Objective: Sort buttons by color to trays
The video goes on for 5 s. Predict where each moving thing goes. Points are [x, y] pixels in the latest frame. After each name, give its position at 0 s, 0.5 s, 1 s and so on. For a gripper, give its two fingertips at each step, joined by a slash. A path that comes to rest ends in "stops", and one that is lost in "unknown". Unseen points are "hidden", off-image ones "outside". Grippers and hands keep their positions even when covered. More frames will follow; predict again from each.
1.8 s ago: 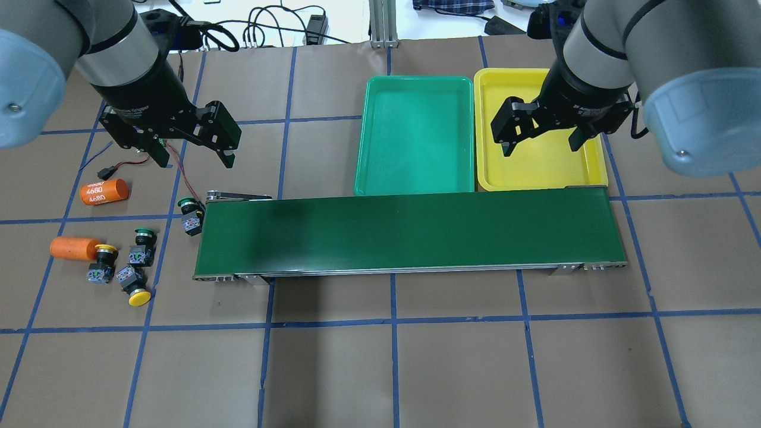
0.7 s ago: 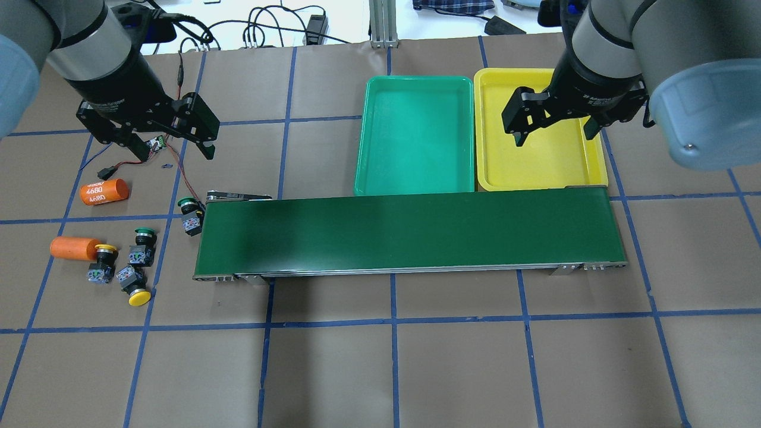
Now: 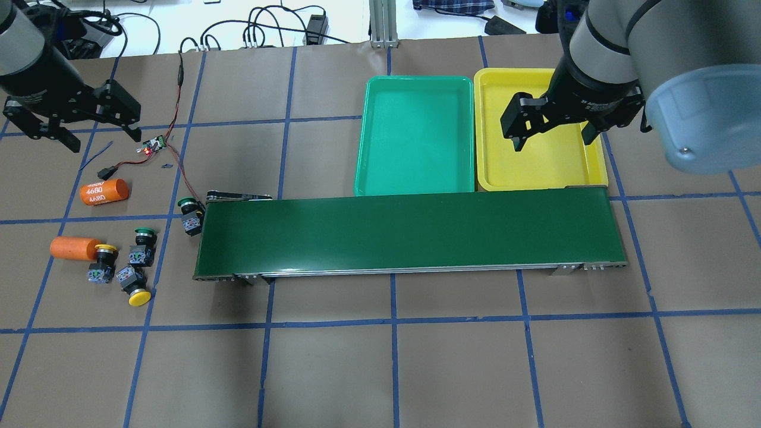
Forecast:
orange cylinder labeled 4680: [105, 191] [105, 191] [105, 191] [105, 191] [105, 191] [105, 191] [105, 191] [130, 193] [166, 196] [201, 199] [223, 220]
robot's left gripper: [81, 148]/[137, 138] [60, 150]/[111, 142] [54, 166]/[99, 159] [62, 176]/[104, 169] [73, 183]/[114, 174] [80, 187]/[119, 179] [84, 191]/[123, 183] [83, 191]/[120, 184] [107, 164]/[147, 161] [183, 181]/[222, 182] [207, 218]/[246, 219]

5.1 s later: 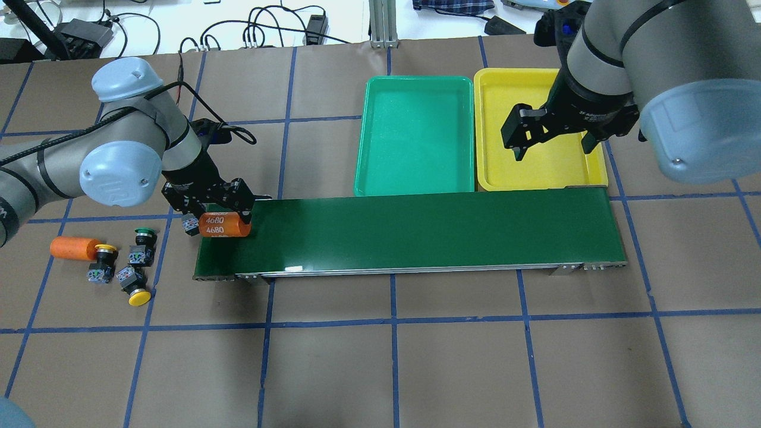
orange cylinder labeled 4680: [225, 225] [235, 226] [244, 226] [254, 226] [264, 226] [274, 226] [284, 225] [294, 225] [302, 225] [311, 225] [320, 225]
plain orange cylinder: [76, 248] [76, 248] [76, 248] [76, 248] [76, 248] [76, 248] [76, 248] [76, 248] [76, 248] [68, 238] [82, 204]
robot's left gripper: [208, 221]/[247, 220] [202, 217]/[245, 215] [134, 194]/[181, 188] [47, 211]/[92, 209] [42, 224]/[84, 229] [48, 235]/[87, 239] [50, 242]/[88, 246] [57, 241]/[94, 244] [58, 242]/[95, 245] [51, 233]/[86, 237] [54, 197]/[94, 198]
robot's right gripper: [519, 155]/[581, 149] [518, 158]/[579, 152] [515, 172]/[576, 167] [514, 174]/[574, 168] [515, 174]/[576, 168] [519, 171]/[580, 165] [532, 170]/[595, 161] stops

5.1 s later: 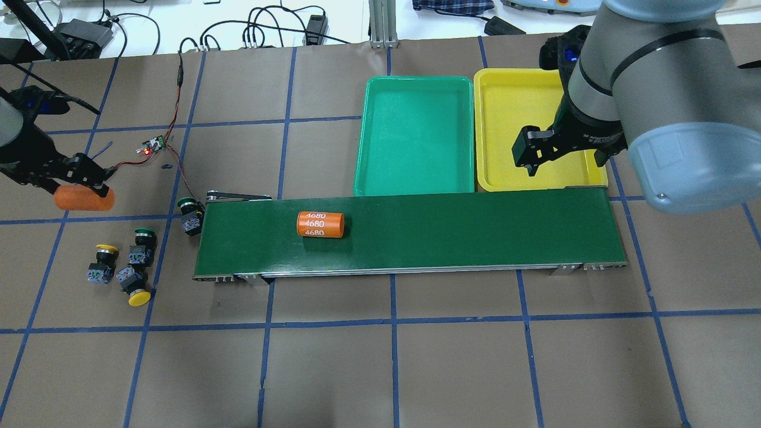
orange cylinder labeled 4680: [321, 225] [329, 224] [337, 224] [347, 224] [356, 223] [365, 223] [374, 222] [383, 222] [393, 222] [402, 222] [411, 221]
plain orange cylinder: [84, 199] [150, 202] [212, 207] [226, 221] [238, 229] [247, 229] [257, 229] [265, 229] [275, 228] [284, 228] [294, 228]
robot's left gripper: [64, 193]/[105, 194] [154, 188]/[195, 184] [193, 206]/[231, 199] [202, 224]/[241, 216] [178, 206]/[224, 197] [171, 208]/[218, 199] [169, 210]/[218, 201] [169, 221]/[218, 212] [148, 207]/[200, 198] [77, 218]/[128, 201] [46, 230]/[93, 220]

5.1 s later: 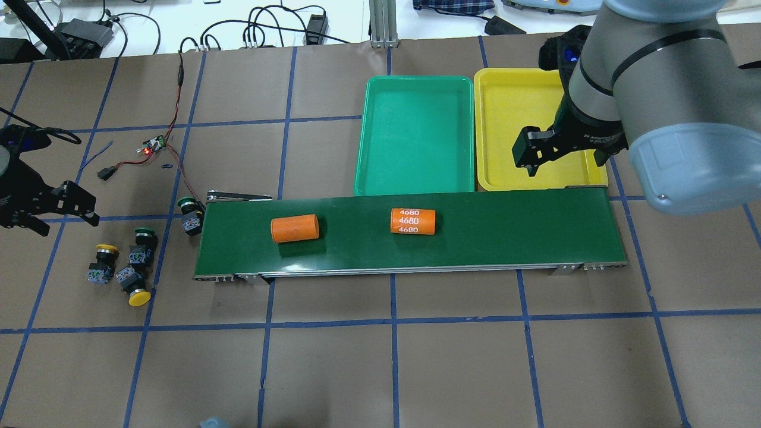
orange cylinder labeled 4680: [413, 221] [423, 221] [432, 221] [442, 220] [452, 220] [462, 220] [471, 219] [480, 219] [490, 219] [500, 218] [510, 218]
plain orange cylinder: [295, 228] [305, 228] [315, 228] [323, 227] [333, 227] [342, 227] [351, 227] [361, 226] [370, 226] [380, 226] [390, 225]
yellow-capped push button: [102, 264] [102, 264] [102, 264] [102, 264] [89, 254] [79, 211] [131, 214] [182, 217] [220, 219] [233, 222] [243, 222]
robot's left gripper: [49, 232]/[96, 223] [68, 243]/[111, 239] [75, 253]/[116, 249] [78, 262]/[115, 257] [83, 255]/[97, 254] [75, 207]/[91, 207] [157, 190]/[173, 189] [208, 211]/[223, 210] [214, 218]/[230, 217] [186, 208]/[230, 203] [115, 182]/[160, 177]

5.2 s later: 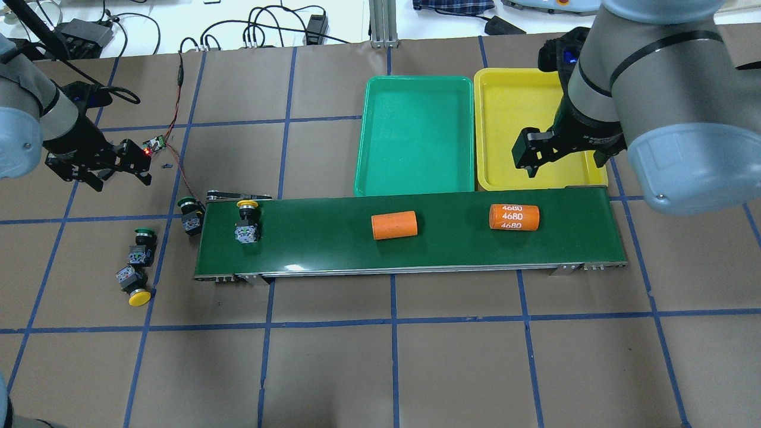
orange cylinder labeled 4680: [514, 218] [524, 216] [534, 216] [544, 216] [555, 215] [564, 214] [574, 214] [584, 214] [593, 213] [602, 213] [613, 212]
plain orange cylinder: [395, 225] [404, 225] [413, 225] [424, 224] [434, 223] [444, 223] [454, 222] [463, 222] [471, 222] [480, 221] [489, 221]
yellow-capped push button: [247, 222] [257, 221] [266, 221] [276, 221] [286, 221] [295, 220] [304, 220] [313, 220] [322, 220] [330, 219] [339, 219]
green-capped push button: [190, 216] [190, 216] [190, 216] [189, 217] [184, 216] [166, 204] [161, 192] [195, 196] [219, 215] [225, 218] [234, 219]
robot's left gripper: [104, 188]/[149, 182] [132, 205]/[172, 190] [152, 214]/[188, 195] [167, 226]/[201, 206] [174, 229]/[199, 215] [166, 221]/[182, 213] [149, 197]/[168, 192] [198, 197]/[217, 197] [216, 223]/[234, 224] [216, 220]/[236, 221] [182, 197]/[226, 198]
robot's right gripper: [532, 172]/[594, 163] [532, 172]/[594, 163] [532, 172]/[593, 163] [532, 172]/[594, 163] [532, 172]/[593, 163] [532, 172]/[593, 163] [516, 168]/[576, 162] stops

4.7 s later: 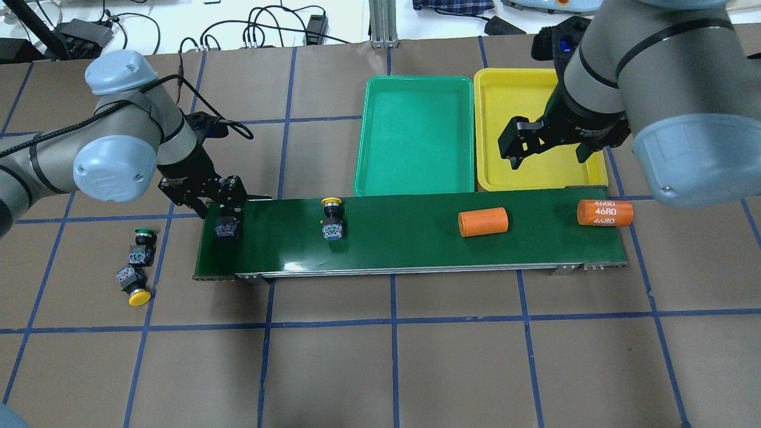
orange cylinder labeled 4680: [605, 213] [616, 212] [655, 237] [670, 241] [674, 240] [674, 240] hidden hidden hidden hidden hidden
plain orange cylinder: [483, 221] [492, 221] [502, 220] [512, 220] [522, 220] [532, 219] [540, 219] [550, 219] [561, 219] [571, 218] [580, 218]
yellow-capped push button: [333, 219] [342, 219] [351, 219] [360, 218] [369, 218] [379, 218] [387, 218] [392, 218] hidden hidden hidden
green-capped push button: [227, 219] [237, 220] [247, 220] [256, 219] [265, 219] [274, 219] [282, 218] [291, 218] [300, 218] [309, 217] [318, 217]
green-capped push button: [141, 247] [141, 247] [141, 247] [141, 247] [141, 247] [133, 240] [147, 214] [181, 203] [200, 218] [214, 225] [223, 226]
robot's left gripper: [208, 215]/[239, 217] [157, 191]/[202, 192] [107, 204]/[150, 208] [115, 229]/[153, 236] [127, 240]/[158, 245] [132, 238]/[145, 240] [131, 200]/[145, 201] [187, 197]/[202, 197] [203, 218]/[218, 218] [207, 221]/[221, 221] [187, 211]/[227, 211]
robot's right gripper: [515, 163]/[576, 158] [516, 167]/[577, 162] [511, 165]/[570, 161] [491, 157]/[548, 155] [441, 167]/[495, 166] [394, 182]/[444, 181] [379, 192]/[422, 189] [381, 203]/[421, 198] [389, 220]/[424, 213] [399, 222]/[418, 218] [415, 204]/[435, 200]

